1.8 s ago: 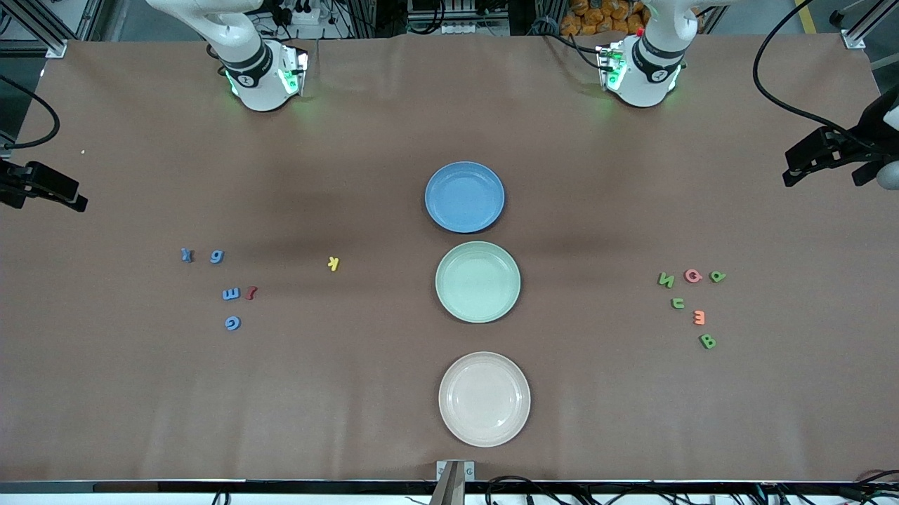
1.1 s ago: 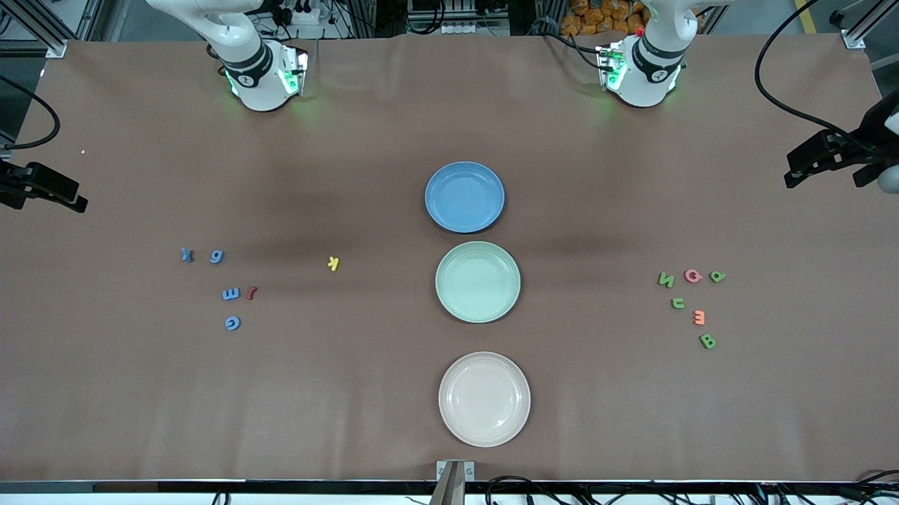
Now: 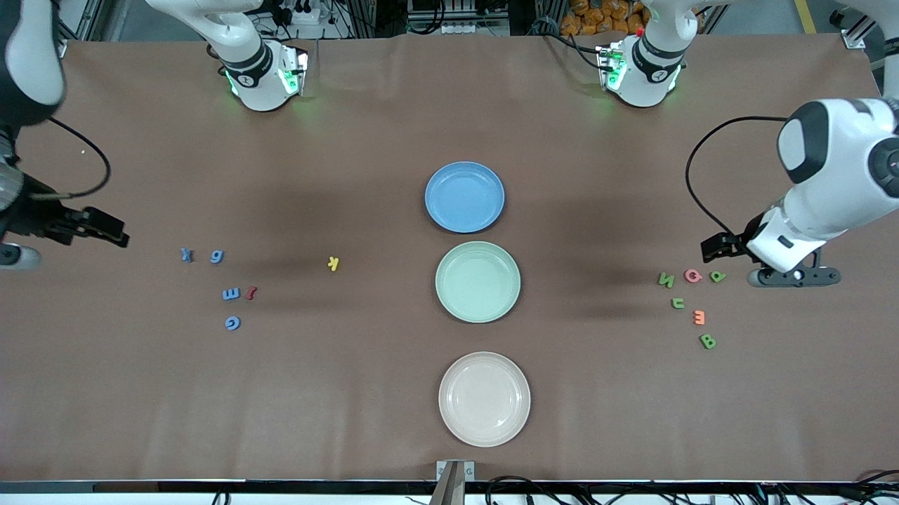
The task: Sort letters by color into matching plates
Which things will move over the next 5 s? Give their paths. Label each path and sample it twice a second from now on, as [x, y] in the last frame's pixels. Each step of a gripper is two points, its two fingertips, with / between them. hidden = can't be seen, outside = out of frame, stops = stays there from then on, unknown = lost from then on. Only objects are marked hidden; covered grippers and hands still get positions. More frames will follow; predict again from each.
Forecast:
robot's left gripper: [707, 259]/[752, 258] [678, 269]/[719, 270] [663, 271]/[703, 273] [651, 274]/[689, 277] [645, 278]/[682, 282] [647, 279]/[684, 285] [648, 276]/[684, 284] [645, 274]/[679, 284] [648, 274]/[679, 284] [658, 279]/[674, 284] [659, 280]/[671, 284]
robot's right gripper: [73, 239]/[124, 241] [130, 262]/[173, 263] [140, 258]/[179, 255] [153, 263]/[190, 260] [163, 266]/[197, 262] [171, 262]/[199, 258] [176, 260]/[195, 257] [182, 260]/[187, 260] [199, 263]/[203, 263] [252, 269]/[256, 269] [316, 255]/[320, 255]

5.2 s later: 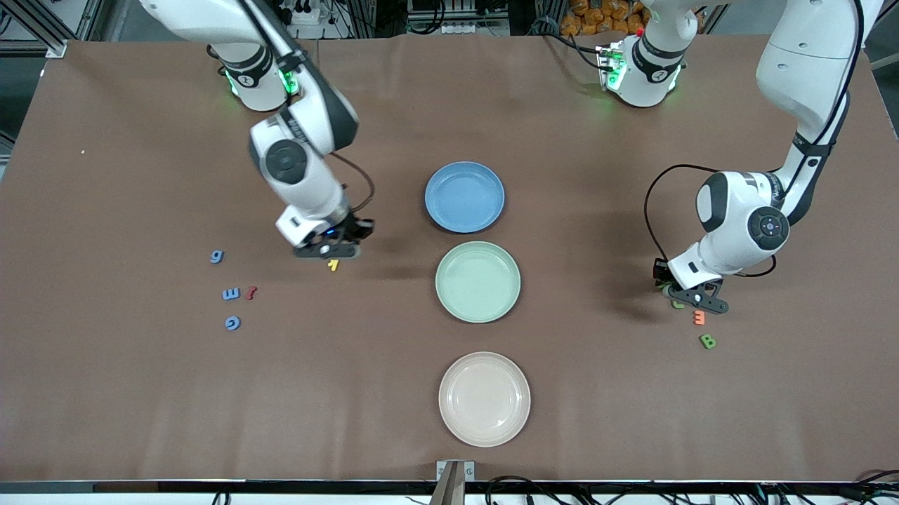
green letter N: [663, 285] hidden hidden hidden hidden hidden hidden hidden [494, 274] stops
robot's left gripper: [659, 282]/[671, 286] [658, 290]/[671, 295] [618, 291]/[631, 295] [555, 281]/[569, 283] [498, 267]/[511, 267] [487, 268]/[501, 268] [484, 275]/[519, 272] [544, 290]/[584, 289] [623, 302]/[663, 308] [660, 314]/[691, 317] [662, 314]/[692, 315]
robot's right gripper: [350, 242]/[354, 242] [420, 211]/[424, 211] [451, 196]/[455, 196] [447, 198]/[467, 198] [417, 215]/[454, 216] [365, 243]/[404, 241] [299, 275]/[339, 273] [236, 286]/[275, 287] [198, 289]/[237, 291] [182, 278]/[219, 279] [187, 265]/[222, 266]

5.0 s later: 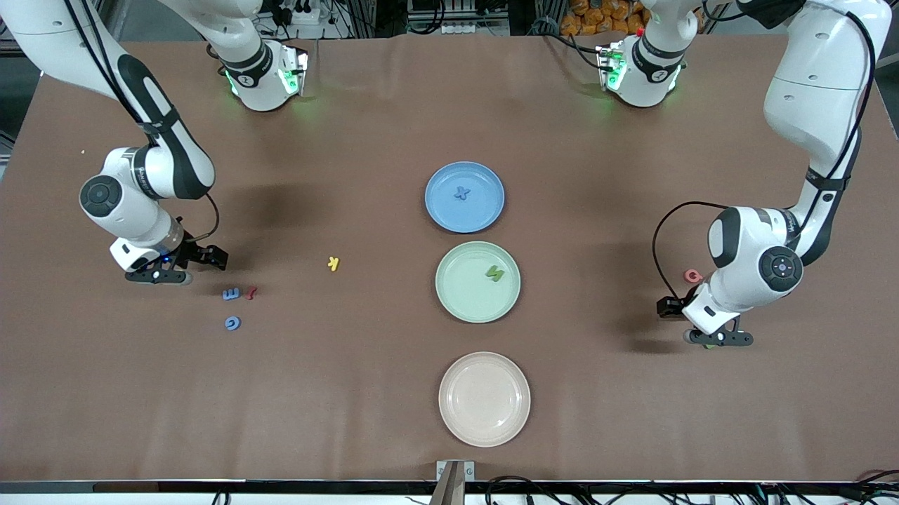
robot's left gripper: [662, 314]/[692, 315] [660, 310]/[690, 310] [660, 307]/[686, 307] [666, 305]/[680, 305] [667, 302]/[678, 302] [650, 309]/[661, 310] [585, 302]/[596, 303] [519, 287]/[530, 287] [491, 285]/[501, 284] [489, 280]/[499, 279] [478, 276]/[502, 272]
robot's right gripper: [186, 266]/[221, 267] [194, 260]/[228, 261] [202, 257]/[230, 258] [214, 260]/[224, 260] [214, 259]/[224, 259] [242, 262]/[251, 262] [299, 256]/[309, 256] [360, 234]/[370, 233] [411, 218]/[420, 217] [441, 207]/[451, 206] [438, 205]/[455, 205]

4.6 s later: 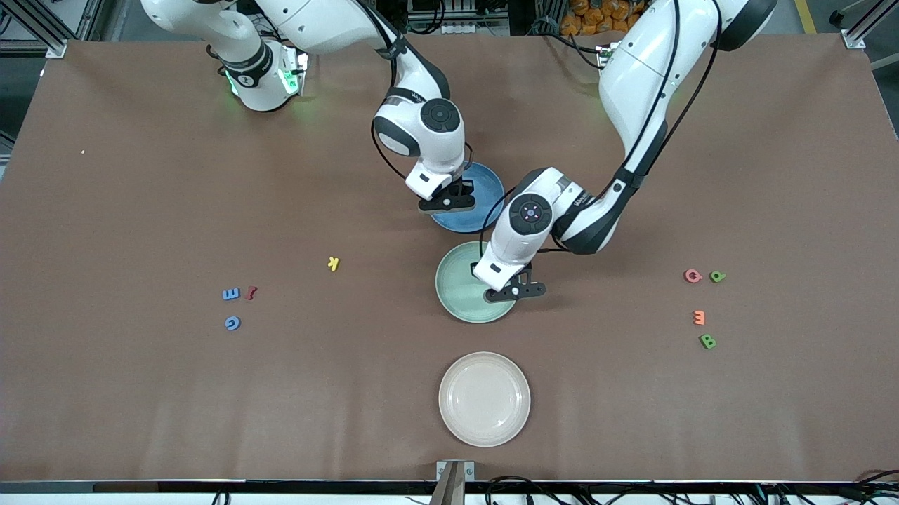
robot's left gripper: [488, 279]/[498, 277] [476, 277]/[505, 272] [496, 295]/[533, 290] [547, 309]/[587, 307] [605, 326]/[644, 322] [641, 335]/[680, 328] [680, 341]/[717, 330] [691, 348]/[726, 336] stops
robot's right gripper: [442, 206]/[451, 205] [437, 205]/[459, 204] [424, 203]/[460, 202] [375, 232]/[413, 231] [314, 265]/[354, 266] [257, 287]/[298, 287] [220, 293]/[260, 290] [204, 289]/[242, 286] [202, 293]/[238, 291] stops

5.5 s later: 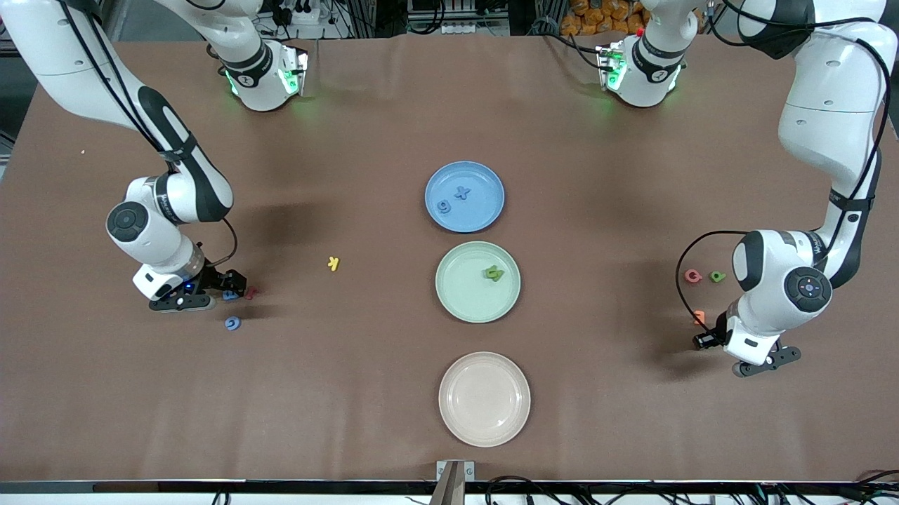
robot's left gripper: [700, 346]/[717, 340] [702, 345]/[712, 342] [698, 349]/[708, 345] [658, 345]/[669, 342] [609, 331]/[621, 331] [553, 313]/[565, 312] [505, 288]/[516, 286] [491, 279]/[502, 277] [488, 277]/[499, 276] [483, 276]/[500, 274] [476, 284]/[513, 279]
robot's right gripper: [204, 296]/[240, 293] [207, 297]/[241, 293] [210, 297]/[239, 294] [214, 298]/[239, 295] [217, 299]/[233, 297] [217, 299]/[233, 297] [224, 297]/[240, 296] [254, 293]/[269, 292] [317, 272]/[333, 271] [368, 238]/[383, 238] [411, 208]/[426, 208]

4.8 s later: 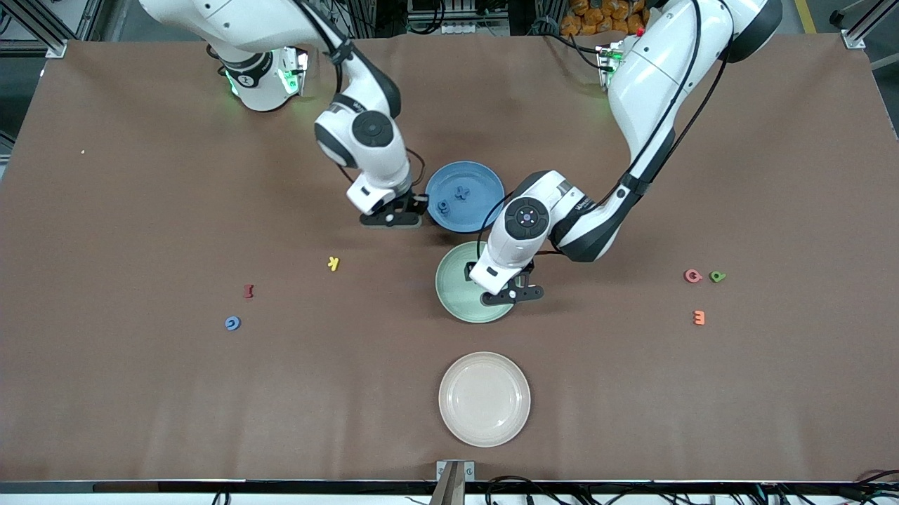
robot's left gripper: [477, 279]/[508, 275] [498, 301]/[536, 294] [564, 310]/[606, 303] [636, 308]/[680, 314] [679, 293]/[721, 302] [692, 289]/[731, 306] [702, 289]/[739, 309] [705, 277]/[740, 298] [715, 273]/[745, 298] [716, 273]/[740, 294] [716, 271]/[737, 289]
robot's right gripper: [395, 220]/[410, 219] [428, 194]/[443, 193] [447, 180]/[465, 178] [433, 181]/[469, 178] [397, 212]/[435, 211] [339, 254]/[377, 252] [257, 292]/[297, 292] [210, 313]/[249, 315] [208, 326]/[246, 326] [208, 332]/[244, 332] [209, 333]/[245, 333]

